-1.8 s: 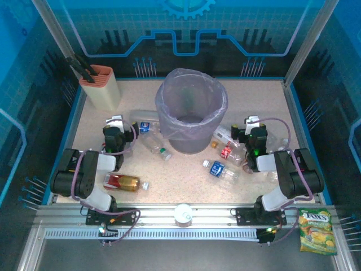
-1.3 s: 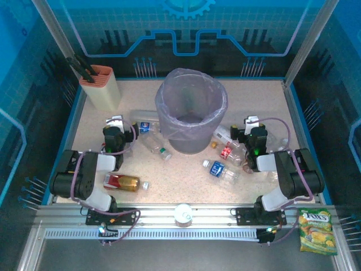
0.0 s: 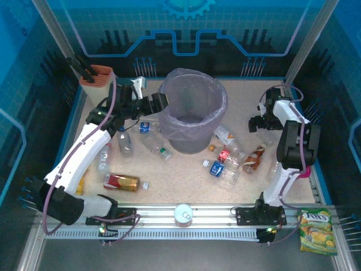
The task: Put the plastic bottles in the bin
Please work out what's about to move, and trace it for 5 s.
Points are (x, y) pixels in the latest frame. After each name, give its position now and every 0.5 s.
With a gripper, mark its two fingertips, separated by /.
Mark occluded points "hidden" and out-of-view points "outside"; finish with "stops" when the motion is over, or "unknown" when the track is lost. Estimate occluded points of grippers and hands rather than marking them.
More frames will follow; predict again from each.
small clear unlabeled bottle: (263, 133) (264, 132) (267, 109) (241, 106) (208, 110) (188, 112) hidden hidden hidden hidden hidden
robot's left gripper: (152, 105)/(166, 101) (157, 111)/(170, 107) (157, 112)/(171, 108) (159, 112)/(172, 108) (158, 113)/(172, 109) (158, 114)/(171, 110) (157, 114)/(171, 110) (157, 114)/(171, 110) stops
robot's right gripper: (253, 131)/(271, 130) (255, 131)/(266, 130) (259, 112)/(268, 111) (216, 68)/(225, 65) (181, 101)/(189, 97) (181, 118)/(193, 112) (178, 105)/(196, 96) (240, 91)/(264, 91) (272, 134)/(294, 140) (273, 140)/(292, 147) (270, 143)/(285, 149)

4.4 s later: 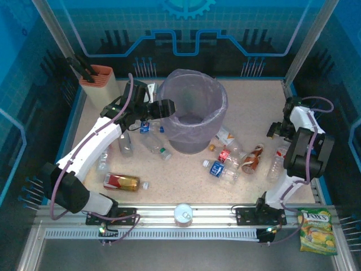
white-capped bottle with red and white label: (279, 161) (278, 161) (278, 161) (278, 161) (277, 161) (275, 160) (277, 148) (262, 122) (221, 99) (194, 95) (188, 115)
robot's right gripper: (273, 139)/(293, 146) (270, 143)/(286, 150) (274, 126)/(286, 132) (270, 98)/(283, 104) (266, 144)/(286, 150) (268, 148)/(284, 153) (272, 141)/(283, 145) (262, 93)/(272, 97) (213, 57)/(221, 60) (182, 80)/(191, 79) (173, 110)/(187, 105)

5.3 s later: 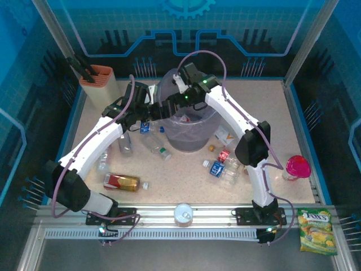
gray bin with plastic liner: (190, 109) (197, 110) (201, 110) (200, 111) (201, 113) stops
white-capped bottle with red and white label: (186, 122) (192, 122) (196, 122) (195, 122) (197, 125) stops
brown coffee bottle: hidden hidden hidden hidden hidden (219, 89) (225, 87) (248, 78) (243, 65) (206, 87) (198, 111)
bottle with white and orange label: (230, 142) (236, 140) (241, 139) (246, 139) (245, 140) (242, 139) (241, 137) (240, 136) (241, 137) stops
yellow-capped bottle with red label: (225, 156) (228, 158) (230, 159) stops
robot's left gripper: (158, 113)/(173, 110) (167, 105)/(181, 103) (161, 110)/(176, 107) (161, 110)/(174, 107) (162, 108)/(172, 106) (160, 108)/(170, 106) (160, 108)/(170, 106) (159, 108)/(170, 106) (159, 109)/(172, 107) (155, 104)/(173, 101) (125, 108)/(144, 102)
robot's right gripper: (170, 108)/(188, 101) (180, 94)/(199, 87) (226, 64)/(244, 65) (248, 105)/(265, 112) (218, 104)/(231, 108) (210, 93)/(221, 97) (216, 99)/(222, 101) (240, 89)/(246, 91) (245, 73)/(252, 75) (200, 100)/(207, 98) (197, 119)/(204, 117)

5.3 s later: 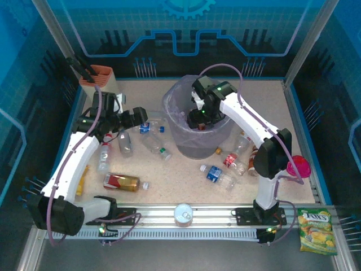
brown coffee bottle: (255, 160) (255, 160) (255, 160) (255, 160) (256, 159) (258, 153) (265, 134) (248, 96) (203, 105) (200, 112) (200, 119)
robot's left gripper: (126, 123)/(144, 116) (125, 128)/(143, 121) (127, 126)/(145, 120) (131, 122)/(148, 115) (131, 122)/(148, 115) (132, 119)/(149, 113) (135, 118)/(151, 111) (137, 118)/(153, 112) (127, 125)/(144, 117) (108, 143)/(126, 133) (91, 154)/(108, 141)
robot's right gripper: (193, 127)/(207, 123) (190, 118)/(210, 114) (222, 98)/(247, 99) (253, 149)/(271, 158) (249, 156)/(263, 164) (252, 155)/(262, 161) (262, 133)/(270, 138) (246, 90)/(255, 93) (197, 102)/(205, 102) (197, 124)/(205, 124) (192, 124)/(209, 125)

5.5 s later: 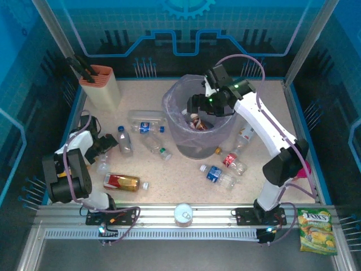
clear bottle with red cap: (105, 154) (107, 152) (109, 133) (119, 108) (167, 87) (200, 107) (204, 120) (212, 129) (212, 133) stops
robot's left gripper: (97, 158)/(113, 147) (100, 153)/(110, 146) (97, 143)/(105, 138) (110, 98)/(118, 95) (167, 77)/(174, 77) (199, 103)/(206, 105) (193, 113)/(207, 116) (193, 103)/(210, 108) (169, 88)/(190, 92) (118, 127)/(137, 119) (117, 145)/(134, 135)
robot's right gripper: (191, 111)/(208, 113) (198, 100)/(214, 105) (218, 90)/(232, 98) (228, 93)/(240, 101) (226, 110)/(236, 117) (223, 108)/(234, 116) (226, 104)/(238, 113) (245, 113)/(260, 127) (239, 128)/(253, 139) (240, 129)/(251, 137) (244, 128)/(254, 134)

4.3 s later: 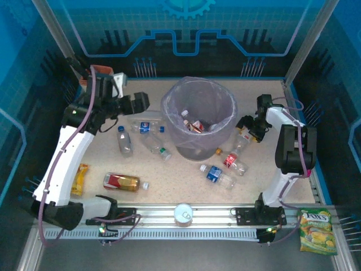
bottle with white and orange label: (244, 139) (244, 138) (254, 127) (260, 96) (218, 94) (201, 112) (203, 119) stops
small clear bottle with blue cap: (125, 142) (125, 142) (125, 143) (128, 141) (128, 141) (127, 141) (127, 141) (127, 141) (141, 132) (163, 117) (186, 103)
robot's left gripper: (126, 104)/(147, 101) (116, 144)/(134, 134) (120, 147)/(136, 138) (123, 150)/(137, 141) (125, 150)/(137, 143) (123, 152)/(136, 144) (122, 149)/(138, 140) (125, 149)/(137, 143) (125, 148)/(134, 143) (129, 114)/(138, 110) (181, 99)/(190, 100)
robot's right gripper: (239, 130)/(251, 139) (242, 129)/(251, 136) (251, 120)/(260, 126) (263, 86)/(272, 92) (211, 80)/(221, 81) (192, 107)/(202, 106) (188, 109)/(207, 106) (207, 89)/(229, 85) (244, 97)/(258, 108) (229, 98)/(239, 109) (223, 101)/(233, 112)

